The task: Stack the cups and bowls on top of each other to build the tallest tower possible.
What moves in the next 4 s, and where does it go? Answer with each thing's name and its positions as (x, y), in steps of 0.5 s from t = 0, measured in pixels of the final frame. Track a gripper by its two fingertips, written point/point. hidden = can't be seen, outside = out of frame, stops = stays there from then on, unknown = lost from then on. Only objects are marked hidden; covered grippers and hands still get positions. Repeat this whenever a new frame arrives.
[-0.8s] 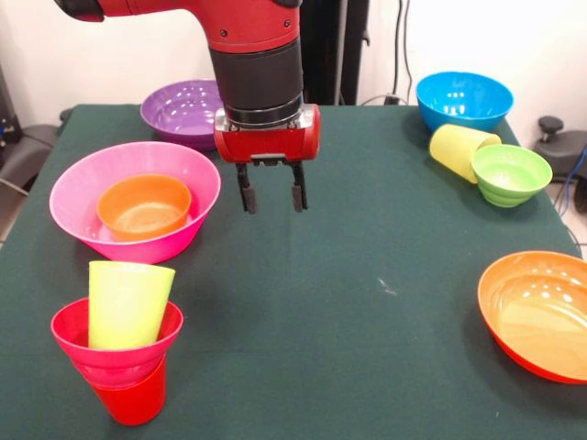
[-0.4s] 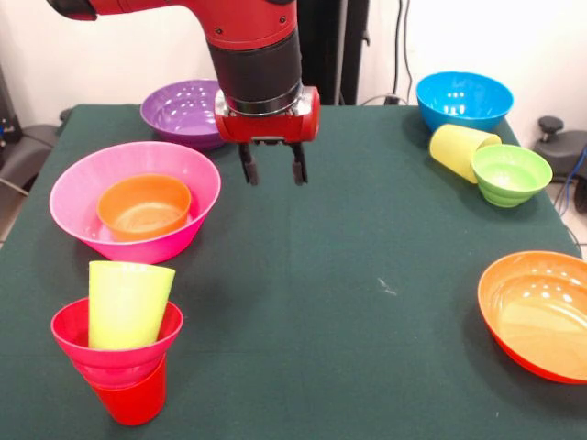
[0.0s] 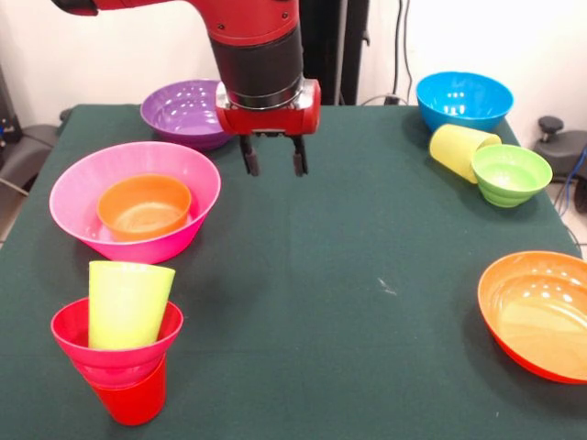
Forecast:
gripper: (298, 174)/(264, 174) (335, 175)/(299, 175) (399, 199)/(362, 199) (433, 230)/(394, 225) (436, 257)/(397, 249) (452, 278)/(413, 268) (468, 281)/(430, 270) (491, 283)/(453, 271) (514, 287)/(476, 275)

